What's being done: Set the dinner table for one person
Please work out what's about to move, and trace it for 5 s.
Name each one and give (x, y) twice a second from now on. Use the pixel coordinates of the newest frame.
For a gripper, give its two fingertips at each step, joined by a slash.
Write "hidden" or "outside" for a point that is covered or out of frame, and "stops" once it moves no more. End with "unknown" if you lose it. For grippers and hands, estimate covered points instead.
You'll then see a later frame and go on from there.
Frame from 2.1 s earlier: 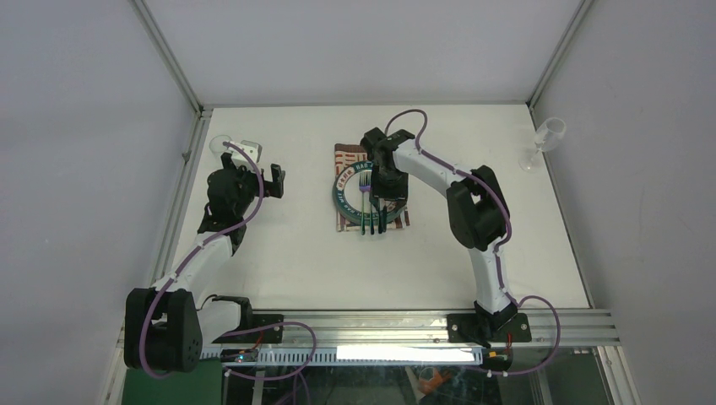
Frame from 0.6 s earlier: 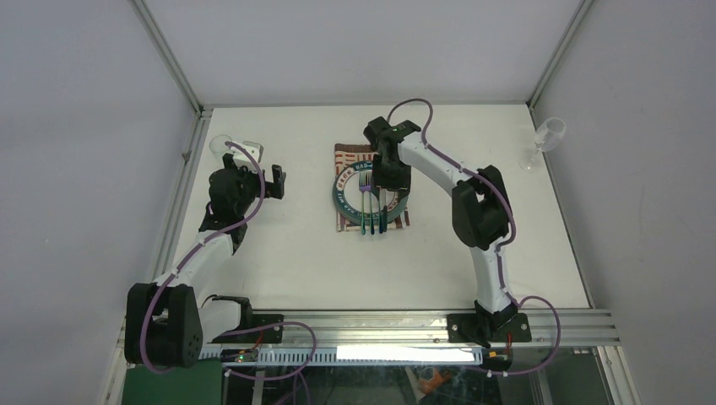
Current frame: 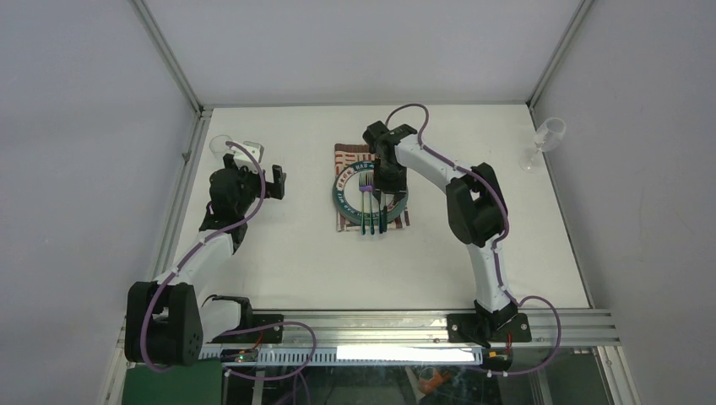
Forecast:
gold knife with dark green handle: (384, 201) (404, 210) (423, 219) (441, 228) (447, 239) (452, 246) stops
robot's right gripper: (382, 202)/(394, 203) (387, 206)/(387, 206) (406, 198)/(406, 198) (445, 228)/(445, 228) (446, 241)/(446, 241) (453, 245)/(453, 245) (452, 246)/(456, 248) (451, 242)/(455, 244) (411, 185)/(420, 187) (389, 191)/(397, 192) (378, 198)/(384, 198)

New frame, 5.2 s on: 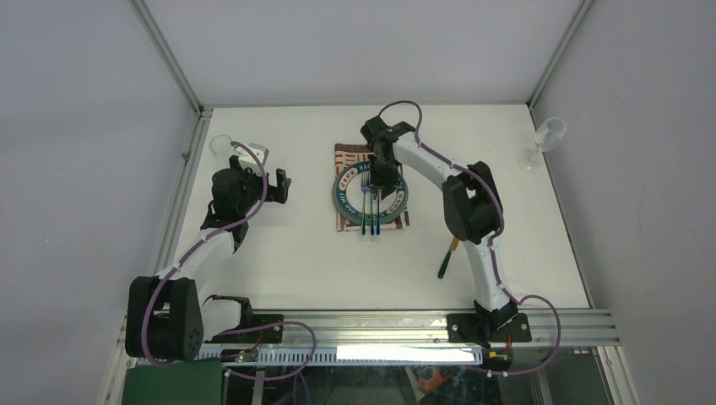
iridescent spoon: (378, 201) (387, 203) (396, 205) (408, 211) (428, 237) (447, 244) (463, 251) stops
robot's right gripper: (377, 198)/(382, 198) (377, 203)/(380, 203) (380, 204)/(381, 204) (410, 205)/(410, 205) (428, 234)/(429, 234) (449, 243)/(449, 244) (467, 250)/(468, 250) (471, 252)/(472, 252) (468, 254)/(469, 254) (465, 255)/(468, 255) (462, 236)/(467, 237)

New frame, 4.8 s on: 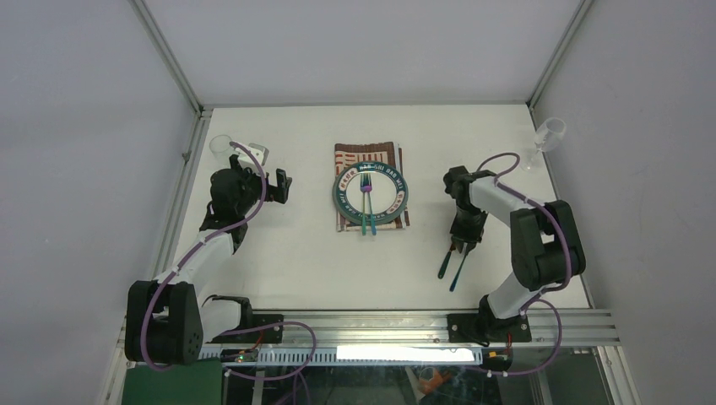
iridescent purple fork: (370, 202) (370, 202) (370, 202) (370, 202) (370, 202) (368, 203) (362, 204) (351, 207) (324, 226) (306, 239) (293, 251)
robot's left gripper: (260, 168)/(290, 178) (260, 168)/(290, 178) (261, 169)/(290, 179) (260, 169)/(290, 179) (260, 169)/(290, 179) (260, 169)/(290, 178) (259, 169)/(289, 178) (227, 160)/(261, 161) (186, 159)/(221, 149) (176, 159)/(212, 148) (178, 159)/(214, 147)
robot's right gripper: (463, 250)/(468, 252) (447, 237)/(447, 237) (410, 207)/(415, 208) (384, 191)/(387, 191) (371, 199)/(375, 199) (370, 204)/(371, 204) (370, 203)/(371, 203) (352, 202)/(352, 202) (328, 228)/(328, 228) (305, 239)/(305, 239) (292, 250)/(292, 250)

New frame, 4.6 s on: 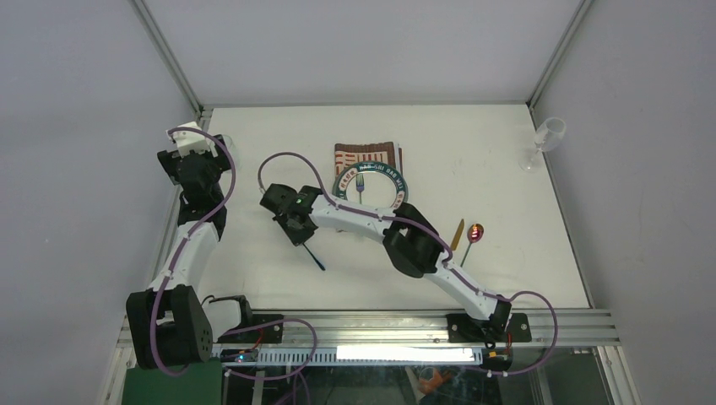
iridescent purple fork: (302, 242) (290, 254) (302, 248) (308, 245) stops
iridescent green fork: (361, 202) (361, 202) (361, 202) (361, 202) (361, 202) (361, 202) (359, 202) (358, 202) (358, 202) (357, 202) (343, 212)
robot's left gripper: (177, 159)/(212, 148) (179, 158)/(214, 147) (183, 157)/(218, 147) (187, 159)/(222, 150) (190, 160)/(225, 151) (193, 159)/(228, 152) stops
robot's right gripper: (301, 242)/(302, 242) (290, 252)/(292, 251) (307, 243)/(312, 239) (349, 203)/(354, 200) (357, 200)/(363, 198) (364, 201)/(370, 199) (362, 201)/(368, 198) (356, 196)/(362, 194) (353, 200)/(359, 198) (357, 201)/(358, 201) (351, 204)/(351, 204)

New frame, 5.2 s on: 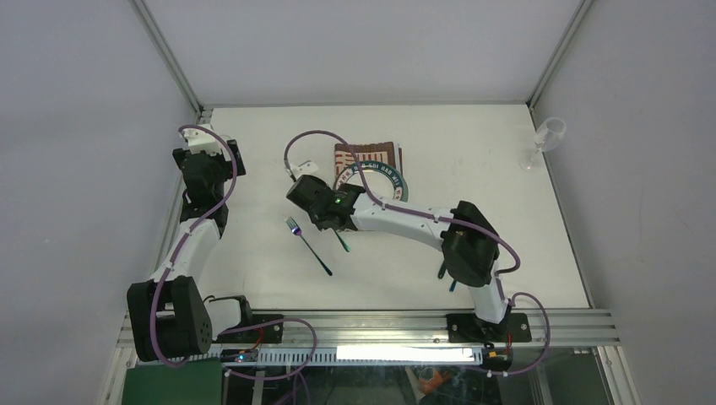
iridescent green fork: (330, 222) (310, 243) (298, 254) (290, 254) stops
robot's left gripper: (197, 159)/(232, 153) (197, 160)/(232, 154) (197, 160)/(232, 154) (198, 160)/(232, 154) (198, 160)/(232, 154) (210, 161)/(244, 157) (283, 157)/(300, 158) (323, 180)/(335, 179) (336, 180)/(347, 179) stops
robot's right gripper: (327, 214)/(327, 214) (309, 239)/(309, 239) (296, 255)/(296, 255) (289, 253)/(289, 253) (287, 254)/(289, 252) (311, 243)/(318, 238) (378, 182)/(391, 183) (403, 193)/(417, 199) (399, 181)/(408, 186) (396, 185)/(403, 189) (395, 188)/(401, 191)

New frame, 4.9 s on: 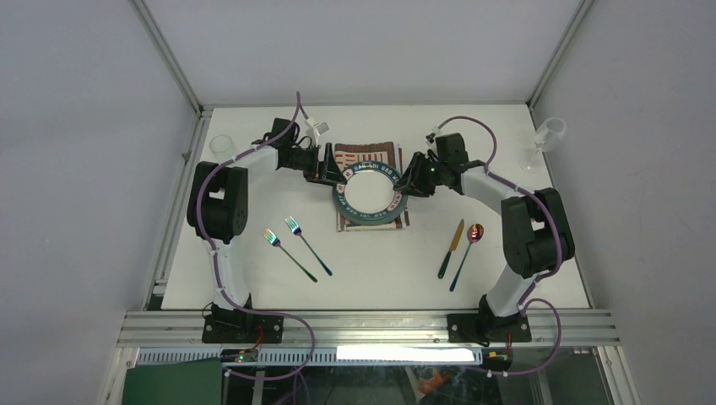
robot's left gripper: (335, 183)/(347, 181) (335, 184)/(347, 182) (335, 185)/(347, 182) (335, 184)/(347, 182) (335, 184)/(347, 182) (337, 183)/(349, 181) (337, 185)/(349, 183) (337, 185)/(349, 183) (337, 187)/(348, 184) (335, 187)/(346, 183) (320, 183)/(332, 178)

